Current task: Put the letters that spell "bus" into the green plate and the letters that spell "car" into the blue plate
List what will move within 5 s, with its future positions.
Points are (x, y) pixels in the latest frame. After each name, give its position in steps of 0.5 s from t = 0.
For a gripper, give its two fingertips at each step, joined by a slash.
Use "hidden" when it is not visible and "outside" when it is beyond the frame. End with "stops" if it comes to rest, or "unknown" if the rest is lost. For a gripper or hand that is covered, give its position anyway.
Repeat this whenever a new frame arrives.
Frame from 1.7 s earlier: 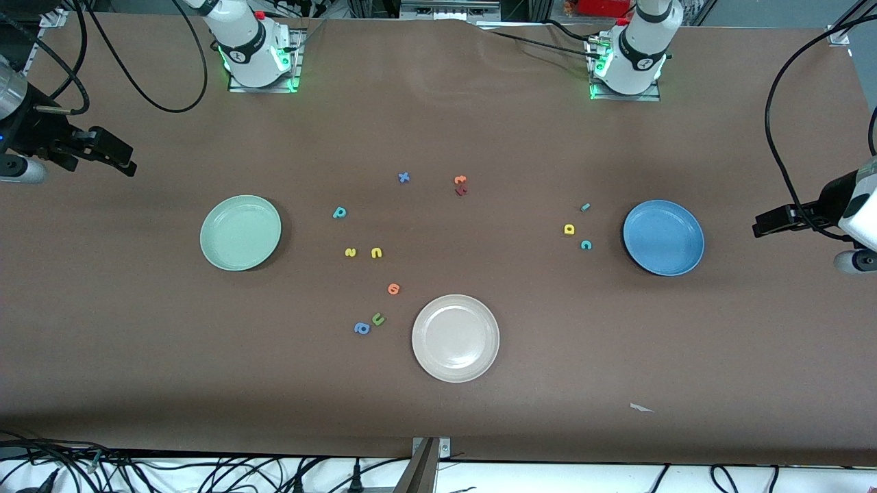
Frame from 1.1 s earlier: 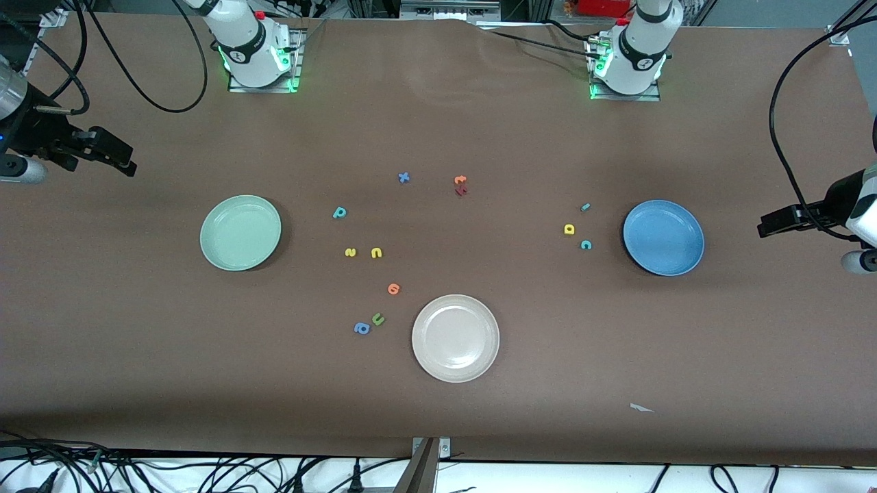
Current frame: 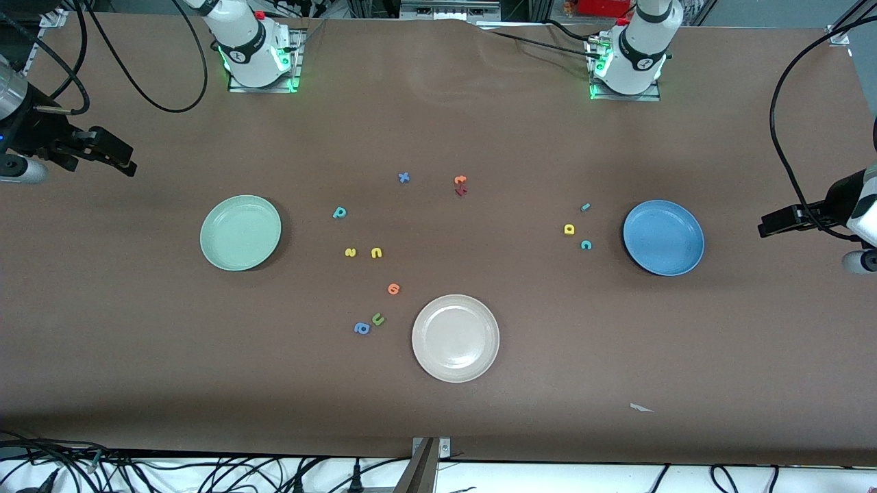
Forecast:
robot's left gripper: (759, 231)/(812, 224) (760, 231)/(812, 224) (760, 231)/(812, 224) (759, 231)/(812, 224) (759, 230)/(811, 224) (759, 230)/(811, 223) (759, 230)/(811, 223) (759, 230)/(811, 223) (758, 230)/(811, 223) (757, 230)/(810, 223) (736, 230)/(787, 225)
robot's right gripper: (78, 167)/(132, 172) (78, 167)/(132, 172) (78, 167)/(132, 172) (78, 167)/(132, 172) (78, 167)/(132, 172) (78, 167)/(132, 172) (78, 167)/(132, 172) (79, 165)/(133, 170) (81, 164)/(134, 169) (153, 176)/(203, 176) (232, 216)/(274, 218)

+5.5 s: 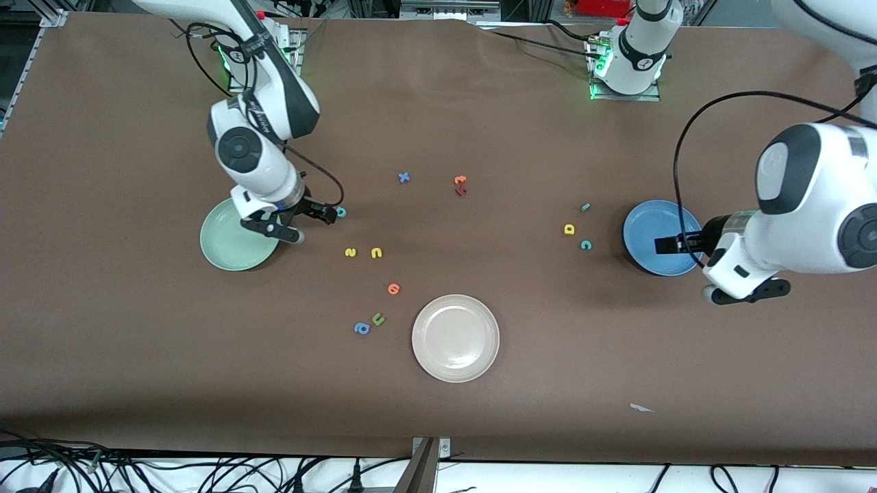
teal letter b: (338, 212) hidden hidden hidden hidden hidden hidden hidden hidden hidden (247, 229)
robot's left gripper: (657, 244)/(701, 238) (607, 251)/(647, 243) (572, 248)/(607, 241) (561, 241)/(594, 235) (559, 234)/(586, 228) (560, 230)/(585, 224) (558, 234)/(580, 227) (558, 231)/(580, 224) (559, 231)/(578, 225) stops
robot's right gripper: (293, 211)/(327, 222) (316, 208)/(341, 220) (328, 210)/(348, 220) (332, 209)/(348, 218) (337, 212)/(345, 216) (303, 220)/(312, 223) (242, 228)/(253, 230) (235, 226)/(256, 231) (262, 227)/(296, 239) (318, 241)/(340, 256) (334, 250)/(349, 262)

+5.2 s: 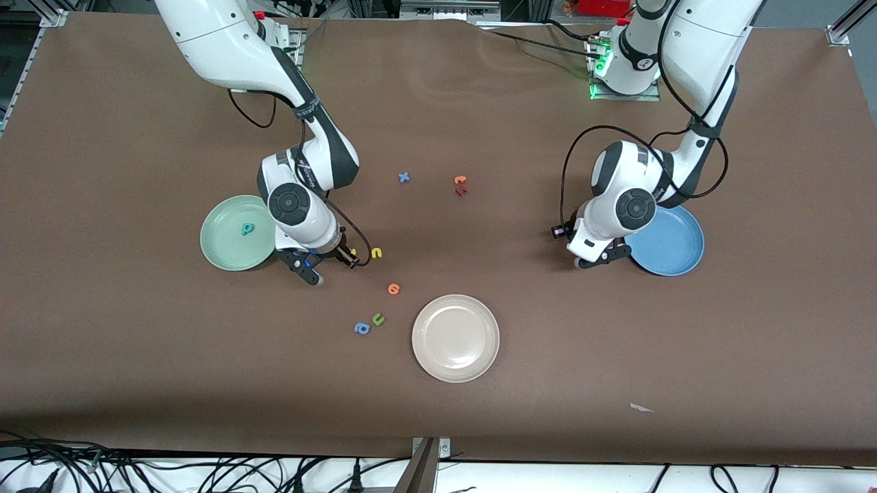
yellow letter s: (351, 252) hidden hidden hidden hidden hidden hidden hidden hidden (230, 222) (230, 222)
robot's left gripper: (561, 231)/(571, 228) (590, 231)/(601, 227) (669, 230)/(680, 227) (656, 223)/(667, 221) (648, 221)/(666, 217) (646, 241)/(681, 233) (606, 257)/(638, 247) (577, 266)/(605, 254) (575, 261)/(600, 250) (574, 253)/(598, 243) (573, 248)/(594, 239)
robot's right gripper: (336, 250)/(350, 263) (341, 250)/(356, 262) (343, 251)/(356, 261) (345, 253)/(353, 259) (290, 251)/(300, 254) (231, 235)/(242, 236) (221, 223)/(232, 224) (208, 224)/(238, 225) (246, 236)/(282, 235) (316, 257)/(352, 247) (362, 266)/(390, 260)

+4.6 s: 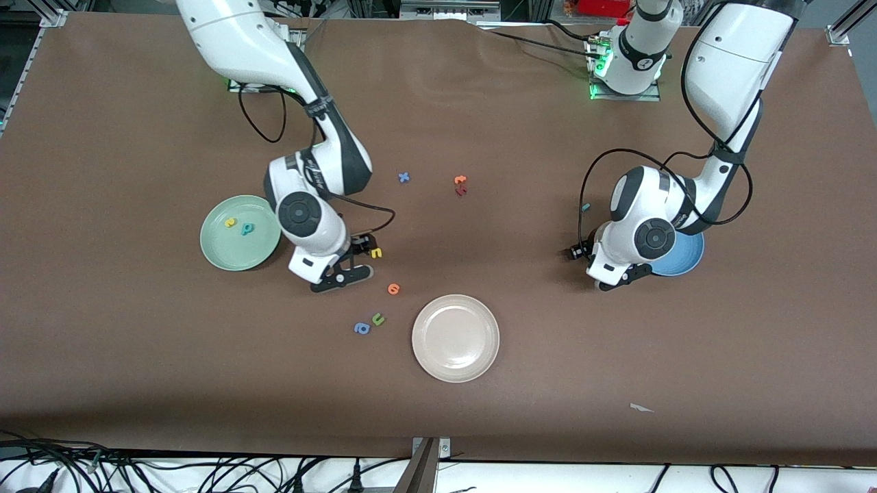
robot's left gripper: (573, 250)/(597, 240) (573, 248)/(594, 240) (574, 248)/(593, 240) (579, 250)/(599, 242) (578, 250)/(597, 243) (577, 249)/(596, 242) (578, 247)/(593, 243) (580, 247)/(590, 244) (582, 247)/(591, 244) (610, 248)/(620, 245) (673, 237)/(683, 235)
robot's right gripper: (328, 262)/(364, 252) (367, 265)/(391, 261) (366, 261)/(388, 257) (368, 257)/(383, 255) (369, 259)/(379, 257) (308, 260)/(319, 257) (256, 243)/(266, 240) (247, 221)/(257, 219) (238, 221)/(263, 215) (228, 229)/(267, 220) (219, 235)/(260, 226)

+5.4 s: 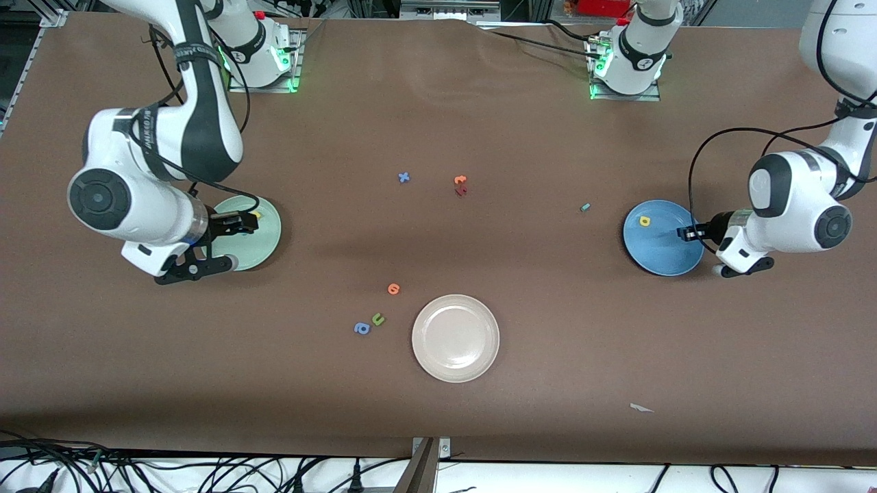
robot's left gripper: (680, 232)/(689, 230) (672, 235)/(689, 231) (639, 237)/(672, 230) (585, 225)/(615, 217) (575, 214)/(602, 209) (571, 208)/(595, 204) (571, 207)/(593, 204) (571, 209)/(592, 206) (574, 209)/(587, 207) (579, 208)/(582, 208) (585, 215)/(589, 215)
robot's right gripper: (205, 238)/(249, 229) (184, 222)/(230, 214) (103, 200)/(154, 198) (58, 160)/(116, 161) (62, 162)/(118, 163) stops

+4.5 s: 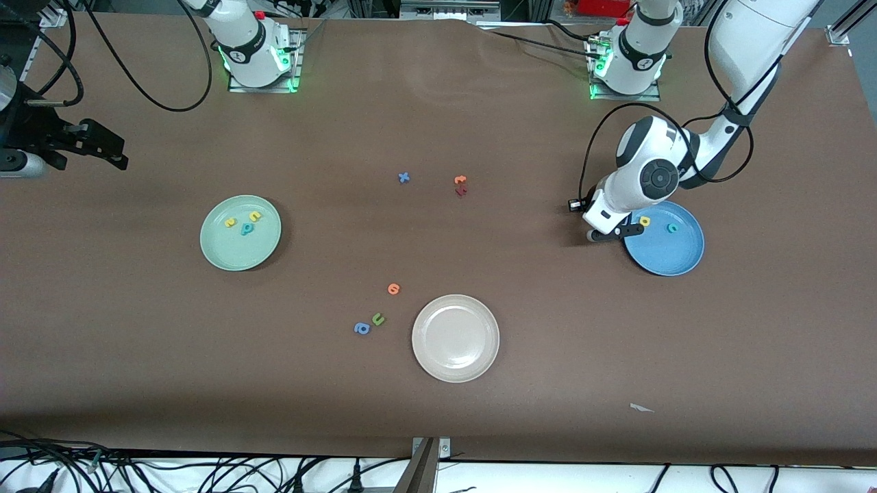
robot's left gripper: (579, 208)/(583, 208) (584, 214)/(587, 213) (641, 226)/(645, 226) (677, 236)/(681, 236) (674, 248)/(695, 245) (717, 250)/(758, 243) (765, 243)/(812, 234) (784, 239)/(836, 229) (771, 239)/(822, 227) (765, 230)/(814, 220) (764, 228)/(813, 219)

